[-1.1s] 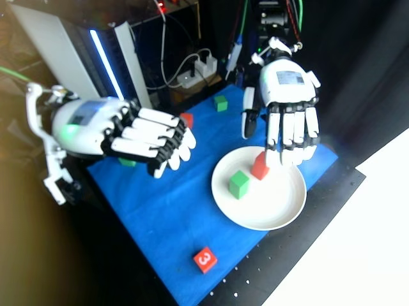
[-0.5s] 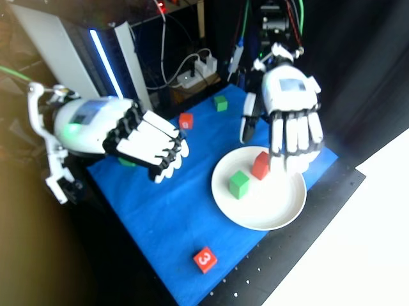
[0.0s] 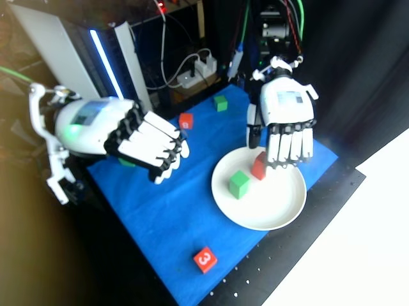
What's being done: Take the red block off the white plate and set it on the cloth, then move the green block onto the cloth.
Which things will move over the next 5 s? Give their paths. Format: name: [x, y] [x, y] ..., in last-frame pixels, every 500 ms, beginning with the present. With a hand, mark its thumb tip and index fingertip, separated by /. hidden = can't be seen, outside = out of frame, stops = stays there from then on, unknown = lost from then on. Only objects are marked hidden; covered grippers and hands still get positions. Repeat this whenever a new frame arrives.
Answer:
red rectangular block: [261, 165] [260, 164] [255, 155] [245, 133] [235, 111] [226, 114] [217, 133] hidden hidden hidden [214, 141]
left robot hand: [181, 135]/[186, 156] [180, 135]/[184, 156] [180, 135]/[183, 156] [180, 135]/[183, 156] [180, 135]/[183, 155] [180, 135]/[184, 155] [180, 135]/[185, 155] [202, 144]/[211, 162] [231, 157]/[247, 171] [235, 164]/[257, 174] [235, 174]/[254, 180]
right robot hand: [251, 148]/[270, 167] [254, 151]/[267, 168] [251, 144]/[260, 159] [240, 123]/[248, 135] [229, 102]/[236, 112] [224, 91]/[237, 101] [223, 87]/[247, 100] [233, 88]/[263, 99] [246, 91]/[279, 98] stops

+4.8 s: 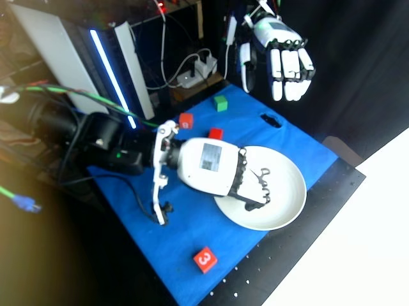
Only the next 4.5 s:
green rectangular block: hidden hidden hidden hidden [198, 155] [170, 153] [160, 155] [172, 152] [179, 150] [179, 150]
left robot hand: [235, 172]/[258, 179] [234, 177]/[249, 180] [234, 164]/[251, 172] [218, 151]/[231, 159] [200, 138]/[210, 146] [171, 139]/[180, 148] [161, 141]/[170, 150] [163, 136]/[183, 136] [148, 133]/[179, 136] [119, 118]/[135, 106]
right robot hand: [247, 91]/[277, 99] [248, 91]/[276, 98] [248, 91]/[277, 99] [247, 89]/[277, 96] [248, 86]/[280, 92] [249, 83]/[283, 88] [250, 81]/[285, 86] [250, 81]/[286, 85] [255, 76]/[292, 75] [260, 46]/[316, 40]

